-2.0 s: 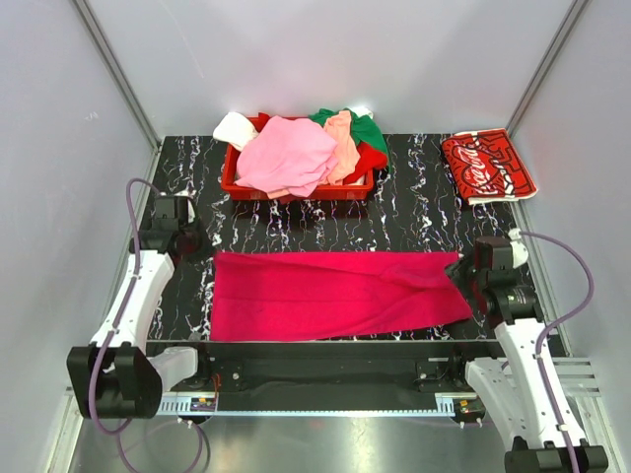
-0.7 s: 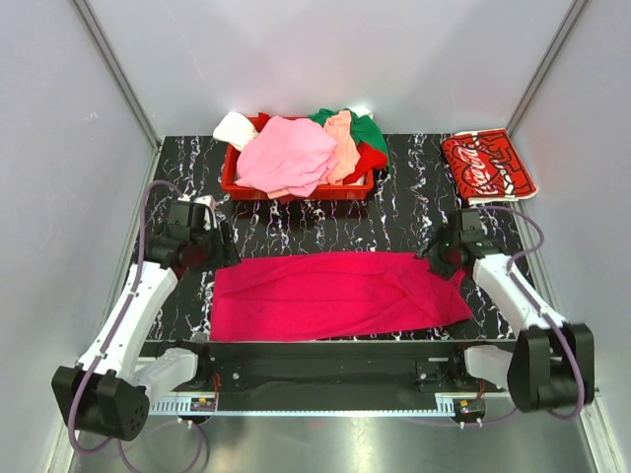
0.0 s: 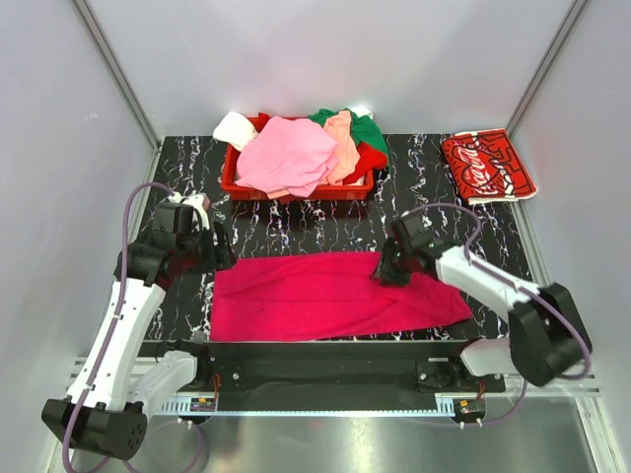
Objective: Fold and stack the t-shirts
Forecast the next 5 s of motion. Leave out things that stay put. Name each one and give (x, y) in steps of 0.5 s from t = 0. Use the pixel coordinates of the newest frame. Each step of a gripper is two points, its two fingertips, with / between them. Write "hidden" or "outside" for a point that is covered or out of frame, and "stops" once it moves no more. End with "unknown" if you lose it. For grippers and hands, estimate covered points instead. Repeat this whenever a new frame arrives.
magenta t-shirt: (333, 295) (333, 295) (333, 295) (334, 295) (335, 293) (336, 290) (346, 273) (365, 263) (390, 260) stops
robot's left gripper: (211, 264)/(235, 261) (210, 264)/(235, 261) (208, 266)/(234, 263) (207, 265)/(233, 263) (208, 266)/(235, 263) (231, 278)/(254, 274) (251, 296)/(272, 294) (340, 350)/(360, 356) (351, 306)/(374, 313) (318, 283)/(338, 287) (320, 293)/(339, 297)
robot's right gripper: (372, 279)/(381, 283) (387, 267)/(393, 270) (397, 272)/(402, 274) (396, 298)/(399, 299) (394, 293)/(407, 300) (398, 264)/(410, 270) (399, 221)/(411, 226) (403, 182)/(426, 194) (402, 165)/(425, 181) (427, 186)/(453, 199) (419, 195)/(441, 206)

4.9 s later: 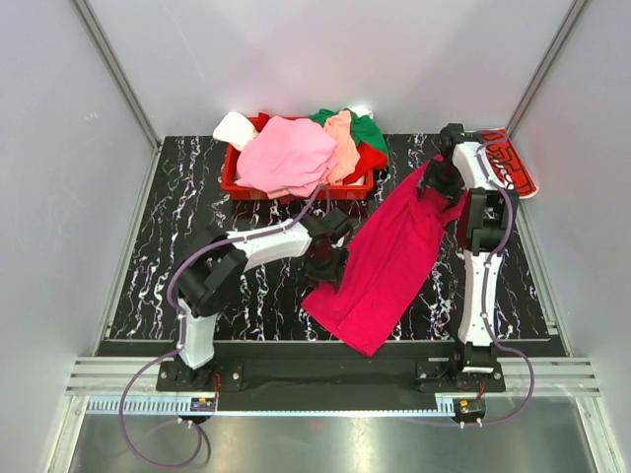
magenta t-shirt: (390, 258) (404, 258) (403, 254) (403, 254) (401, 251) (392, 241) (386, 245) (385, 248) (387, 248) (384, 271) (381, 275)
robot's left gripper: (318, 288)/(337, 292) (343, 339)/(360, 343) (348, 335)/(368, 343) (328, 317)/(348, 322) (351, 328)/(366, 332) (340, 296)/(340, 296) (323, 300)/(323, 300) (320, 311)/(320, 311) (324, 319)/(324, 319) (333, 358)/(333, 358) (325, 358)/(325, 358)
robot's right gripper: (421, 199)/(443, 211) (408, 180)/(430, 193) (405, 178)/(430, 191) (403, 275)/(434, 291) (409, 283)/(437, 304) (397, 311)/(426, 331) (358, 340)/(386, 354) (366, 336)/(382, 349) (377, 341)/(377, 341) (383, 375)/(383, 375) (398, 360)/(398, 360)

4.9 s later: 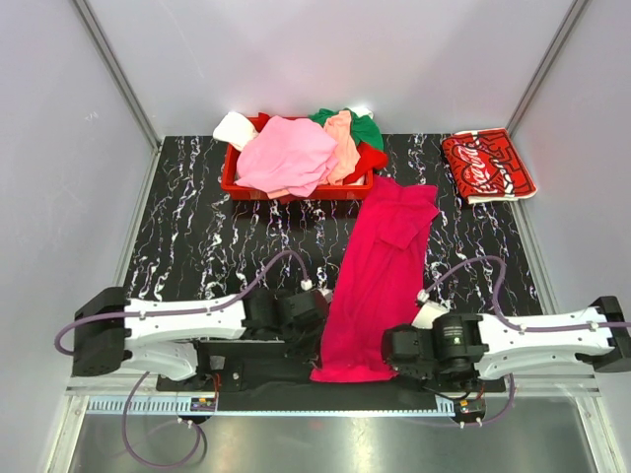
magenta t-shirt: (380, 281) (386, 257) (387, 253) (387, 253) (387, 252) (387, 250) (387, 250) (387, 250) (392, 242) (398, 232) (399, 231)
robot's left gripper: (321, 365)/(321, 365) (336, 313)/(336, 313) (345, 289)/(345, 289) (345, 265)/(345, 265) (356, 249)/(356, 249) (347, 244)/(355, 246) (337, 219)/(355, 222) (301, 257)/(318, 260) (282, 279)/(299, 283) (280, 282)/(297, 285) (308, 278)/(327, 278)
robot's right gripper: (396, 369)/(396, 369) (402, 319)/(402, 319) (406, 282)/(406, 282) (407, 275)/(407, 275) (405, 270)/(405, 270) (400, 268)/(418, 278) (394, 234)/(420, 248) (381, 286)/(389, 288) (383, 266)/(390, 267) (405, 183)/(416, 187) (412, 264)/(439, 277)

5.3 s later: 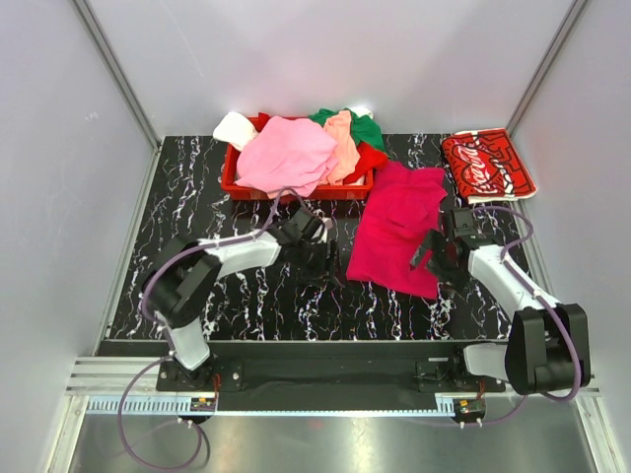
magenta t-shirt: (399, 231) (400, 231) (400, 231) (398, 234) (388, 253) (377, 280) (371, 287) (368, 276) (368, 273) (364, 265) (362, 258)
robot's left gripper: (326, 285)/(345, 284) (345, 284)/(361, 281) (354, 277)/(360, 276) (352, 277)/(353, 277) (329, 300)/(330, 300) (324, 354)/(324, 354) (328, 339)/(329, 339) (322, 290)/(323, 290) (328, 255)/(329, 255) (323, 237)/(324, 237) (310, 220)/(327, 218)
robot's right gripper: (412, 269)/(440, 287) (418, 283)/(440, 307) (424, 288)/(439, 307) (432, 297)/(432, 297) (426, 300)/(426, 300) (423, 333)/(423, 333) (429, 314)/(429, 314) (427, 291)/(427, 291) (423, 257)/(423, 257) (413, 235)/(413, 235) (398, 200)/(421, 214)

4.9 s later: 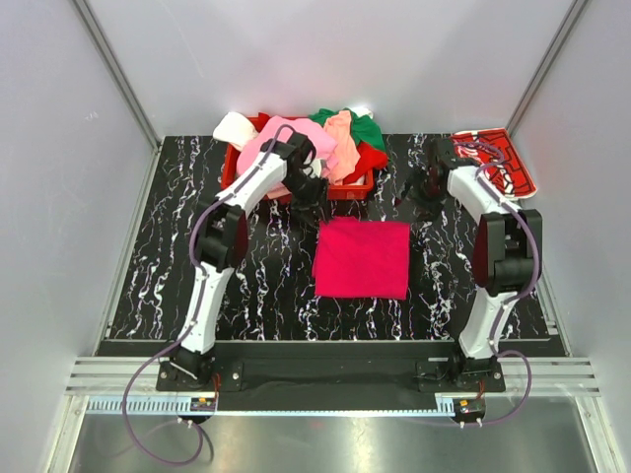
magenta t-shirt: (362, 258) (362, 258) (361, 257) (361, 257) (361, 260) (356, 263) (343, 265) (334, 264) (327, 267) (381, 247) (428, 235)
robot's left gripper: (315, 224)/(328, 223) (317, 212)/(334, 213) (326, 226)/(340, 226) (326, 247)/(343, 249) (325, 277)/(340, 280) (316, 276)/(329, 280) (292, 254)/(312, 262) (277, 241)/(300, 249) (241, 254)/(266, 259) (230, 257)/(255, 261) (231, 263)/(255, 267)
robot's right gripper: (396, 206)/(417, 219) (392, 218)/(399, 222) (375, 232)/(375, 233) (382, 207)/(404, 222) (385, 280)/(401, 290) (376, 287)/(400, 301) (385, 264)/(410, 282) (367, 245)/(378, 257) (365, 259)/(365, 259) (408, 222)/(408, 222) (450, 209)/(450, 209)

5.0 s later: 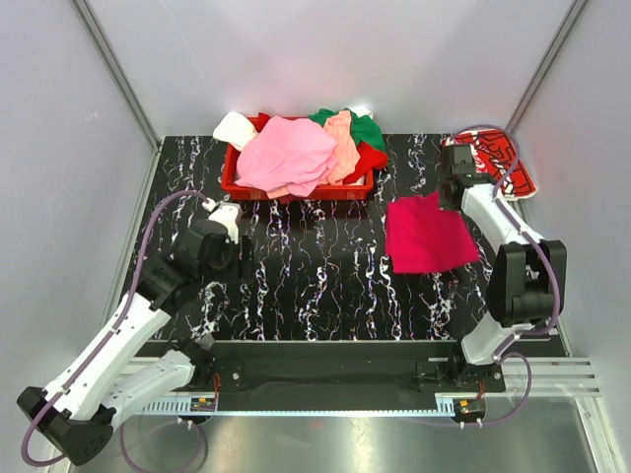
magenta t-shirt: (429, 235) (452, 194) (467, 170) (469, 164) (476, 158) (484, 153) (488, 155) (490, 156) stops
robot's right gripper: (453, 206)/(453, 206) (470, 164)/(470, 164) (488, 132)/(488, 132) (507, 130)/(507, 130) (513, 126)/(513, 126) (524, 116)/(524, 116) (510, 134)/(539, 138) (493, 132)/(525, 139) (465, 185)/(492, 195) (460, 179)/(486, 189) (450, 143)/(482, 154)

